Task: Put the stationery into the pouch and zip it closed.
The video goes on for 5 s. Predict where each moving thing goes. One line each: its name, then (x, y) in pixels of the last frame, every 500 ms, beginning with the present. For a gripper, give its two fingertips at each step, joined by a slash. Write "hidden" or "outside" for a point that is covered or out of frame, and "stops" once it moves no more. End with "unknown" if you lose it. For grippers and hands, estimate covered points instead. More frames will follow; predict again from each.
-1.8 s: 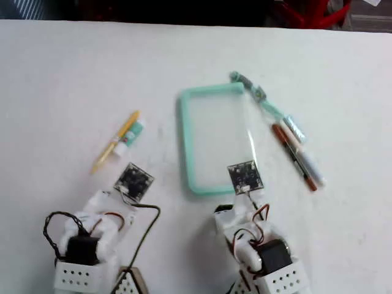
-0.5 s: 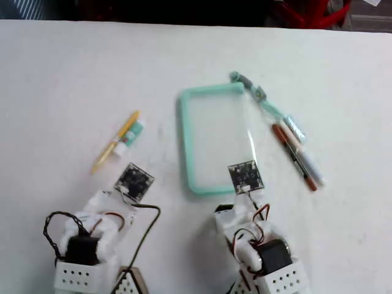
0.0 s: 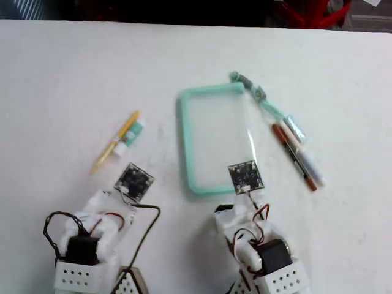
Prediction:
left gripper: (126, 187)/(129, 189) (124, 184)/(128, 186) (111, 165)/(118, 167) (88, 143)/(99, 143) (94, 135)/(104, 135) (108, 138)/(119, 139) (112, 139)/(120, 140) (115, 140)/(121, 141) (118, 142)/(122, 142) stops
right gripper: (220, 203)/(224, 204) (220, 202)/(224, 203) (233, 155)/(236, 156) (241, 153)/(244, 154) (256, 152)/(260, 152) (258, 157)/(262, 156) (257, 159)/(261, 158) (256, 162)/(260, 160) stops

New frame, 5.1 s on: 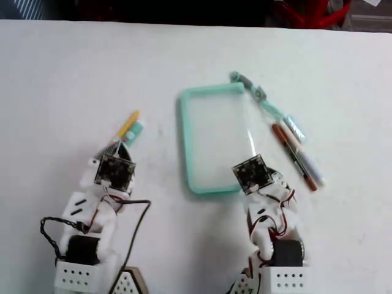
clear pouch with mint trim: (219, 140) (219, 140) (219, 140) (219, 140) (219, 139) (219, 138) (219, 136) (228, 110) (233, 100) (185, 119) (170, 123)
left gripper: (119, 142)/(123, 142) (122, 142)/(126, 143) (124, 143)/(128, 144) (124, 143)/(128, 144) (124, 143)/(128, 144) (124, 143)/(128, 144) (124, 143)/(128, 144) (124, 143)/(128, 145) (133, 147)/(151, 154) (153, 151)/(186, 169) (147, 142)/(178, 159)
right gripper: (254, 164)/(260, 162) (251, 139)/(263, 134) (250, 108)/(269, 100) (254, 91)/(271, 85) (251, 93)/(264, 88) (251, 83)/(261, 78) (252, 73)/(259, 69) (266, 40)/(272, 37) (253, 66)/(259, 62) (205, 118)/(211, 113) (175, 129)/(181, 124)

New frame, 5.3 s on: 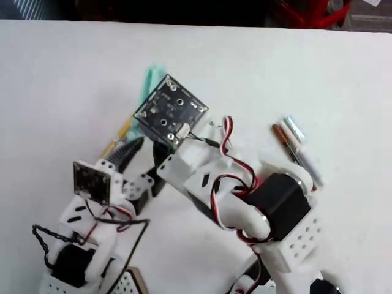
clear pouch with mint trim: (160, 126) (162, 125) (174, 125) (172, 130) (171, 134) (170, 138) (175, 139) stops
left gripper: (144, 137)/(173, 153) (135, 136)/(166, 146) (138, 131)/(171, 132) (133, 134)/(165, 135) (135, 134)/(166, 136) (137, 135)/(168, 137) (145, 139)/(170, 141) (150, 140)/(174, 144) stops
right gripper: (156, 135)/(162, 130) (159, 136)/(166, 131) (170, 146)/(177, 141) (186, 140)/(192, 135) (197, 143)/(203, 137) (209, 145)/(214, 140) (208, 147)/(235, 124) (175, 134)/(209, 91) (154, 142)/(178, 100) (154, 143)/(174, 111) (158, 137)/(168, 124)

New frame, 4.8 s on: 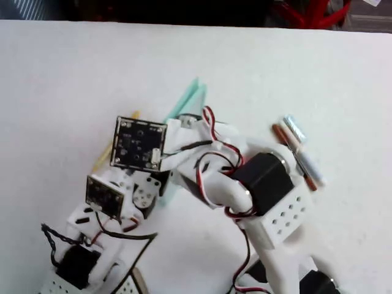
right gripper: (156, 140)/(168, 123) (160, 134)/(167, 126) (157, 135)/(164, 127) (159, 125)/(165, 117) (159, 125)/(165, 117) (162, 119)/(168, 111) (164, 113)/(170, 105) (170, 100)/(176, 92) (176, 85)/(182, 78) (176, 77)/(182, 70) (178, 75)/(184, 68)

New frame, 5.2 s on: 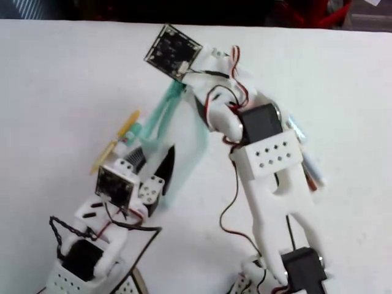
left gripper: (150, 143)/(175, 145) (151, 144)/(176, 146) (153, 144)/(177, 147) (154, 145)/(179, 148) (154, 145)/(179, 148) (156, 147)/(182, 150) (154, 148)/(183, 153) (149, 146)/(180, 151) stops
right gripper: (180, 74)/(186, 67) (209, 70)/(223, 58) (238, 66)/(259, 49) (266, 62)/(295, 40) (257, 78)/(292, 49) (279, 95)/(315, 70) (302, 125)/(326, 111) (291, 137)/(311, 124) (287, 134)/(303, 123) (288, 130)/(298, 123) (299, 110)/(309, 103)

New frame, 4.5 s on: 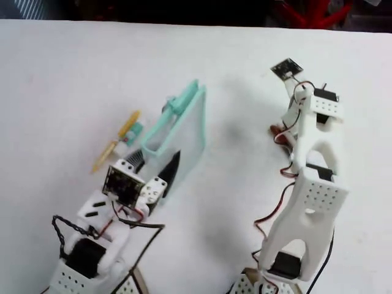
small light blue case: hidden hidden hidden hidden (156, 114) (132, 113) (146, 104) (162, 116) hidden hidden hidden
right gripper: (288, 130)/(298, 123) (299, 110)/(309, 103) (310, 89)/(320, 83) (244, 95)/(257, 85) (140, 113)/(154, 95) (120, 116)/(133, 104) (133, 102)/(147, 88) (152, 115)/(170, 98) (165, 114)/(195, 90) (215, 93)/(248, 78) (279, 87)/(313, 80)

